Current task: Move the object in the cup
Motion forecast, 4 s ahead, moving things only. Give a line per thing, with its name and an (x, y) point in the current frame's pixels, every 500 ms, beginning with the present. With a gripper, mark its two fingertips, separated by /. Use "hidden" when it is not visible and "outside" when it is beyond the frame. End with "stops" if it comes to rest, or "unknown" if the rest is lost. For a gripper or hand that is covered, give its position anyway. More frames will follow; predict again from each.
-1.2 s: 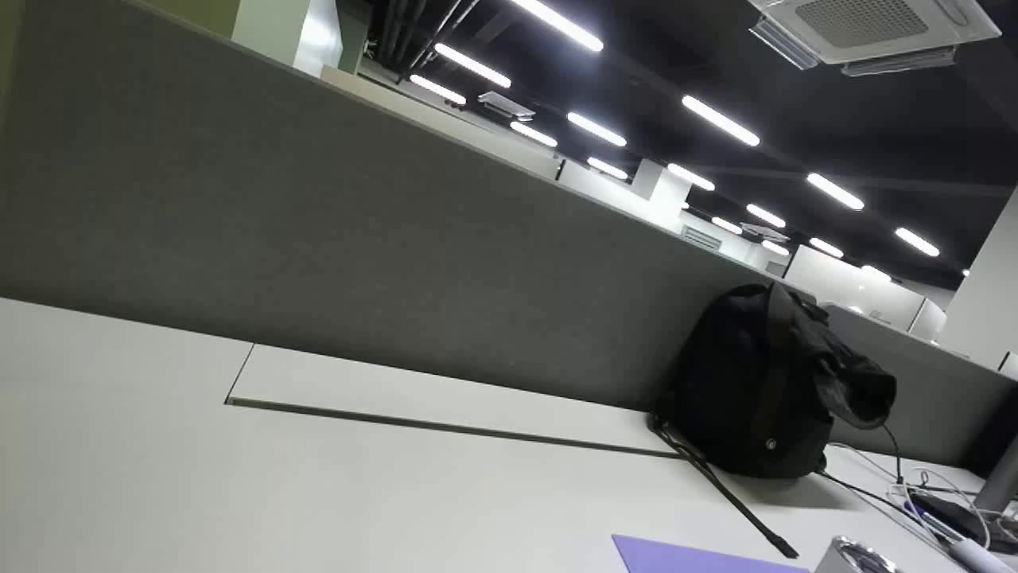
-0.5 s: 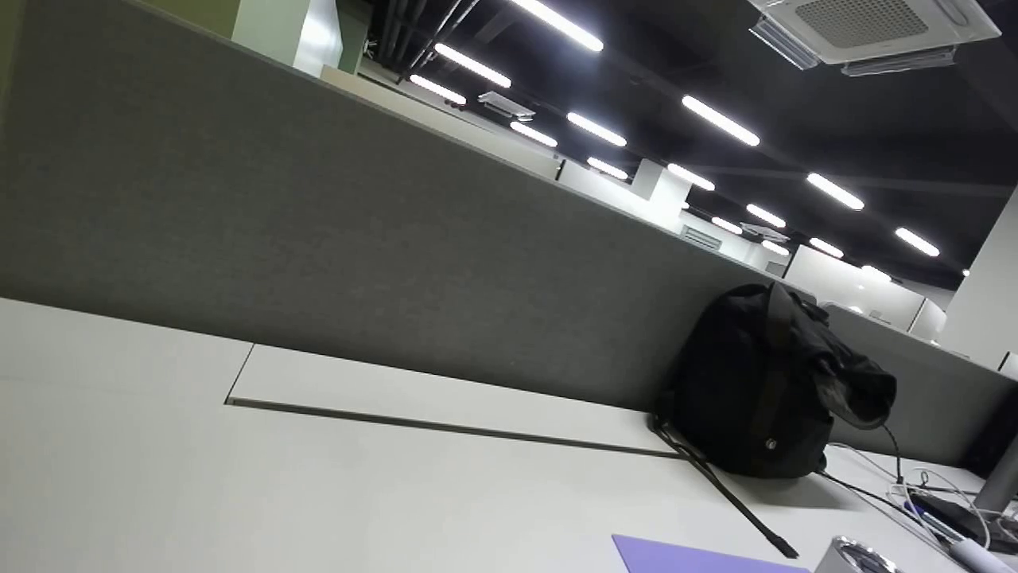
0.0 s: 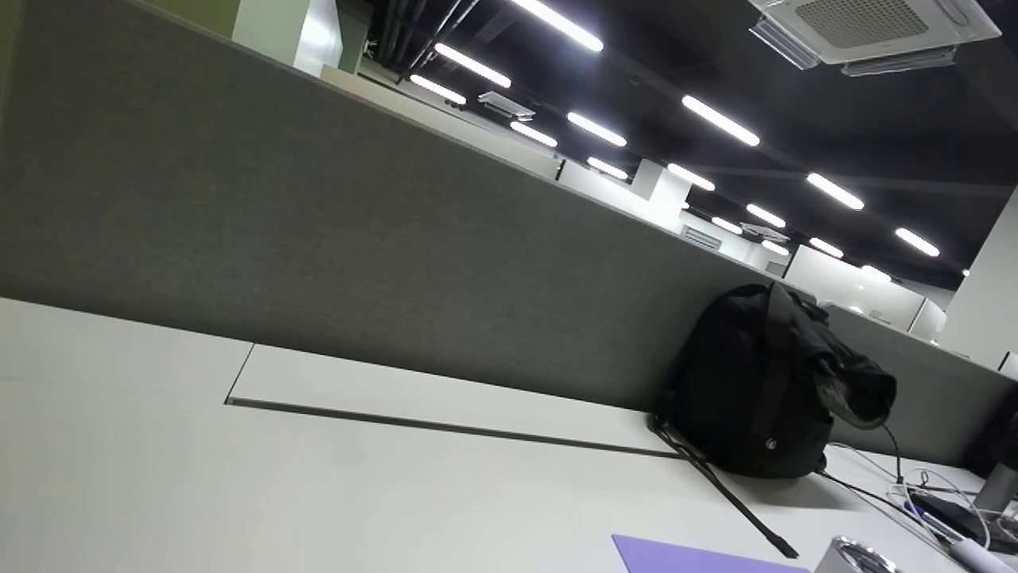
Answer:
black robot gripper: outside (967, 540)/(977, 519) (945, 538)/(959, 520) (916, 542)/(933, 526) (899, 551)/(914, 538) (885, 561)/(897, 551) (872, 571)/(880, 565) (866, 546)/(872, 542) (907, 473)/(913, 469)

